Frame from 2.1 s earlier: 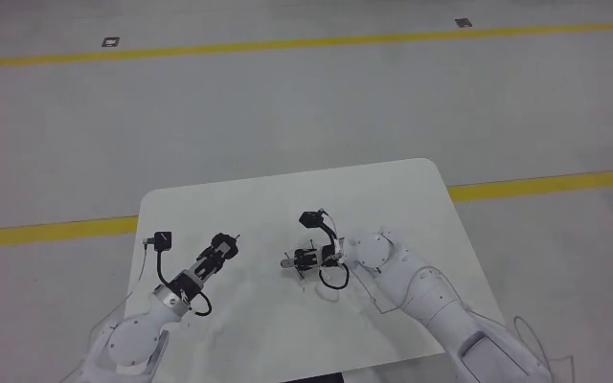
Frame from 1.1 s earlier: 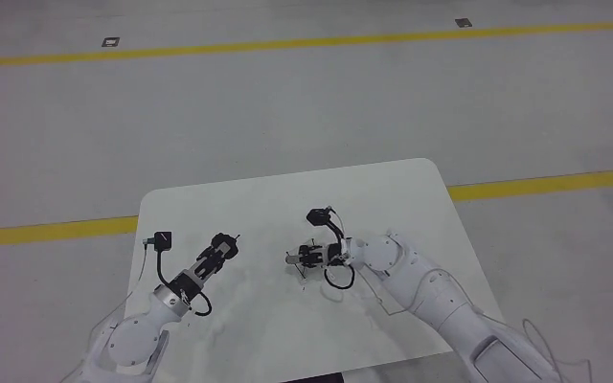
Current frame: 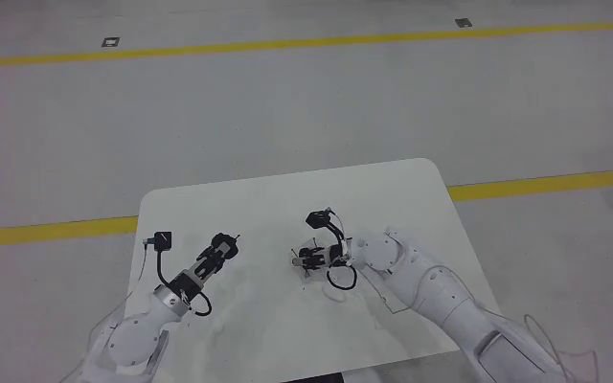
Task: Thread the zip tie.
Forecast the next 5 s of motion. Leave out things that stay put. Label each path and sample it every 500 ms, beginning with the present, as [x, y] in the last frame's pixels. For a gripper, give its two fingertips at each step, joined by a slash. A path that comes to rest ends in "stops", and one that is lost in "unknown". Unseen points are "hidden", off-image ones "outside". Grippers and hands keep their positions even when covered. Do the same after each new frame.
black zip tie: [301, 262] [302, 262] [303, 261] [304, 260] [304, 260] [304, 260] [303, 260] [303, 260] [307, 249] [314, 231] [316, 220]
robot's right gripper: [293, 263]/[300, 260] [293, 258]/[301, 255] [297, 258]/[305, 253] [299, 260]/[307, 255] [297, 260]/[305, 255] [294, 261]/[302, 256] [295, 261]/[302, 257] [298, 261]/[299, 260] [299, 256]/[299, 255] [309, 229]/[310, 229] [311, 213]/[311, 213]

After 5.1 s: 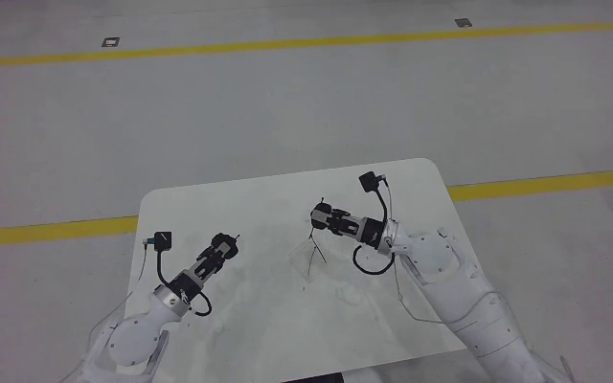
black zip tie: [316, 218] [315, 204] [302, 203] [303, 207] [305, 211] [308, 212] [314, 202] [320, 192] [324, 190] [324, 202] [312, 207]
black zip tie: [225, 250] [234, 253] [243, 258] [243, 255] [243, 252] [243, 251] [248, 254] [252, 257] [253, 258] [255, 259] [266, 264]
robot's left gripper: [233, 235]/[233, 235] [242, 239]/[242, 238] [251, 243]/[251, 243] [258, 241]/[258, 241] [262, 240]/[262, 240] [250, 237]/[250, 237] [258, 243]/[258, 242] [258, 243]/[258, 242] [258, 243]/[258, 242] [258, 243]/[258, 242] [274, 251]/[274, 251]
robot's right gripper: [311, 213]/[311, 213] [311, 198]/[311, 198] [298, 197]/[298, 197] [293, 208]/[293, 207] [296, 205]/[296, 205] [305, 207]/[305, 207] [309, 208]/[309, 207] [313, 195]/[314, 194] [315, 178]/[315, 178] [319, 196]/[319, 196] [303, 205]/[303, 204]

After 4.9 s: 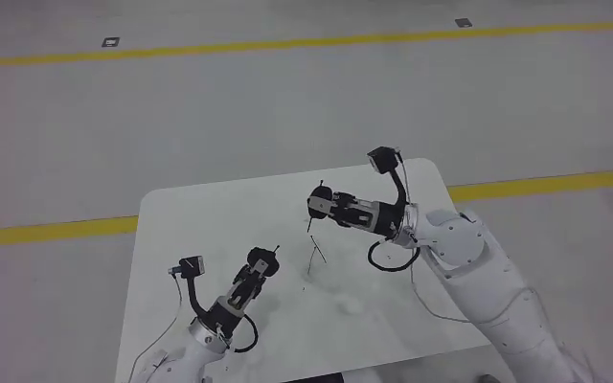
black zip tie: [314, 206] [302, 212] [293, 223] [293, 220] [290, 218] [286, 219] [284, 220] [284, 220] [284, 221] stops
robot's right gripper: [307, 201]/[308, 201] [295, 207]/[295, 207] [286, 219]/[286, 218] [287, 213]/[287, 213] [284, 215]/[284, 215] [281, 212]/[281, 212] [279, 213]/[280, 213] [280, 215]/[281, 215] [279, 215]/[279, 214] [277, 218]/[277, 217] [277, 221]/[278, 221]

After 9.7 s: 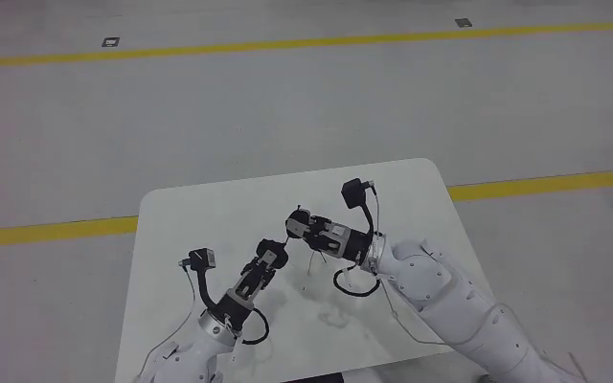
black zip tie: [291, 227] [290, 230] [293, 226] [286, 217] [273, 206] [261, 197] [262, 199] [264, 202] stops
black zip tie: [272, 256] [274, 255] [273, 252] [268, 246] [260, 236] [254, 229] [257, 229] [261, 231] stops
robot's left gripper: [278, 240]/[278, 240] [281, 240]/[281, 239] [277, 236]/[277, 236] [269, 229]/[269, 229] [262, 219]/[262, 219] [253, 212]/[252, 212] [261, 219]/[260, 219] stops
robot's right gripper: [286, 221]/[286, 221] [285, 225]/[285, 224] [289, 220]/[290, 219] [292, 232]/[312, 204] [301, 234]/[333, 194] [298, 244]/[334, 193] [292, 253]/[328, 192] [286, 253]/[323, 191] [281, 232]/[302, 199] [276, 229]/[290, 207] [275, 224]/[282, 212]

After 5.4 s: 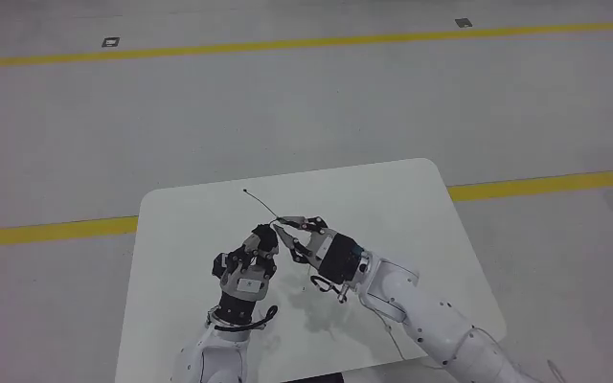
robot's right gripper: [274, 224]/[279, 215] [275, 219]/[276, 219] [277, 220]/[277, 219] [278, 222]/[279, 221] [271, 239]/[292, 206] [278, 223]/[285, 213] stops

